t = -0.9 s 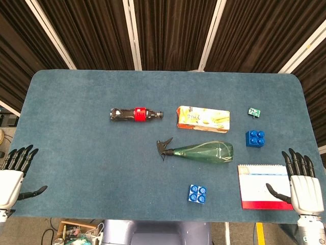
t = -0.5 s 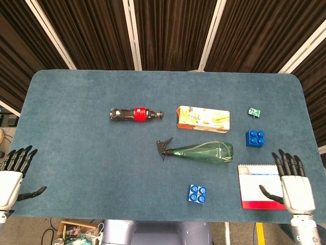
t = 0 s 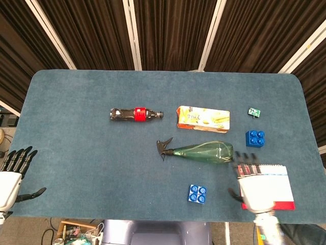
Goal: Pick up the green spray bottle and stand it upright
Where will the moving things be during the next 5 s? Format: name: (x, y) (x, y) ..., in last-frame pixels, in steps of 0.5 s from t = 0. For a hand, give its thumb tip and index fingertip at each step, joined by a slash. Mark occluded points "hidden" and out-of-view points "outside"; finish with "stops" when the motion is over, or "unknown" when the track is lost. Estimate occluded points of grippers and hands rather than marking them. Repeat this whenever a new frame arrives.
green spray bottle: (201, 152) (201, 152) (201, 152) (201, 152) (201, 152) (200, 151) (185, 146) (181, 139) (192, 127) (203, 136) (204, 145)
left robot hand: (46, 188)/(37, 151) (43, 187)/(34, 149) (44, 184)/(35, 147) (44, 181)/(34, 144) (43, 179)/(34, 143) (44, 178)/(34, 142) (42, 180)/(31, 143) (42, 181)/(32, 144) (44, 181)/(35, 145) (46, 182)/(37, 145) (47, 183)/(39, 147)
right robot hand: (229, 189)/(232, 157) (190, 176)/(181, 156) (178, 162)/(172, 144) (176, 156)/(172, 139) (179, 154)/(175, 136) (179, 154)/(176, 135) (172, 154)/(169, 138) (173, 147)/(174, 129) (191, 133)/(200, 110) (201, 140)/(210, 115) (202, 148)/(211, 123)

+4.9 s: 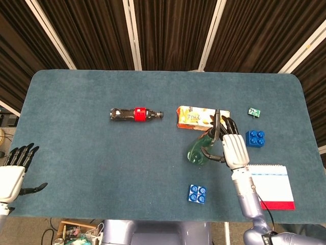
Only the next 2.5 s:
green spray bottle: (204, 145) (203, 147) (205, 151) stops
right robot hand: (202, 148)/(211, 123) (202, 150)/(211, 125) (203, 159)/(208, 127) (203, 165)/(208, 126) (219, 167)/(228, 131) (256, 173)/(272, 141)

